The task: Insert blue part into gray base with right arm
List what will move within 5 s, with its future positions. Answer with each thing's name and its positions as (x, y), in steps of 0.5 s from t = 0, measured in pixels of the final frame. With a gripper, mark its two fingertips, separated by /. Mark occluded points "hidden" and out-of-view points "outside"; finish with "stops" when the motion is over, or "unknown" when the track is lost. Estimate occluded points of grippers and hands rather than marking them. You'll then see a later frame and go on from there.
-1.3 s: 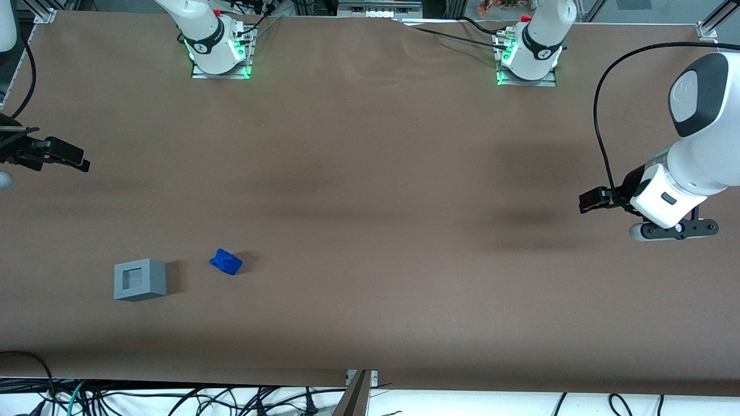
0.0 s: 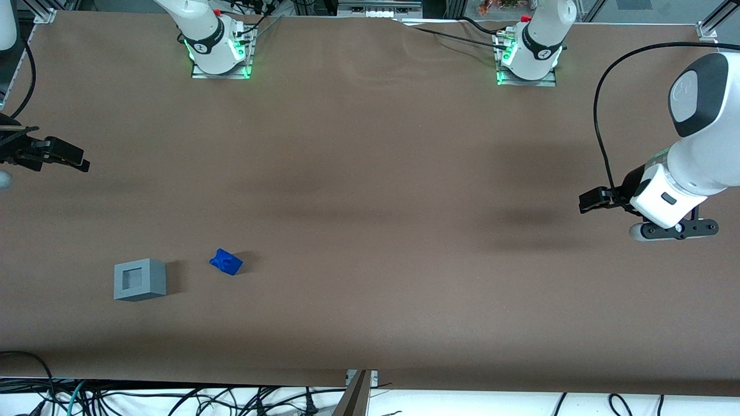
blue part: (227, 262) (227, 262) (227, 262) (227, 262) (227, 262) (227, 262) (227, 262) (227, 262) (227, 263) (225, 265) (204, 267)
gripper: (43, 168)/(86, 168) (43, 168)/(86, 168) (45, 169)/(88, 169) (63, 186)/(104, 185) (117, 221)/(152, 231) (168, 254)/(197, 269) (190, 257)/(218, 273) (208, 255)/(236, 269) (209, 256)/(236, 271) (215, 262)/(229, 270) (192, 269)/(209, 275)

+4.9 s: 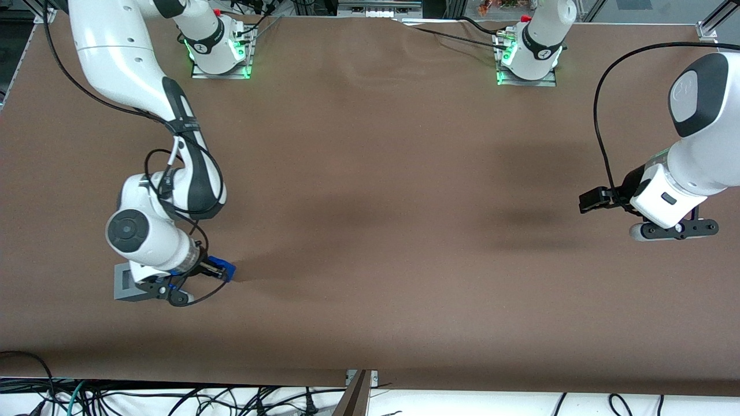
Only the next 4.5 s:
blue part: (220, 268) (167, 266) (153, 269) (139, 272) (124, 275) stops
gripper: (207, 268)/(223, 274) (148, 267)/(167, 268) (104, 267)/(124, 265) (109, 275)/(129, 272) (105, 277)/(124, 274) (111, 279)/(130, 276) (100, 281)/(132, 277) (71, 252)/(110, 244) (40, 208)/(85, 198) (22, 192)/(73, 181)

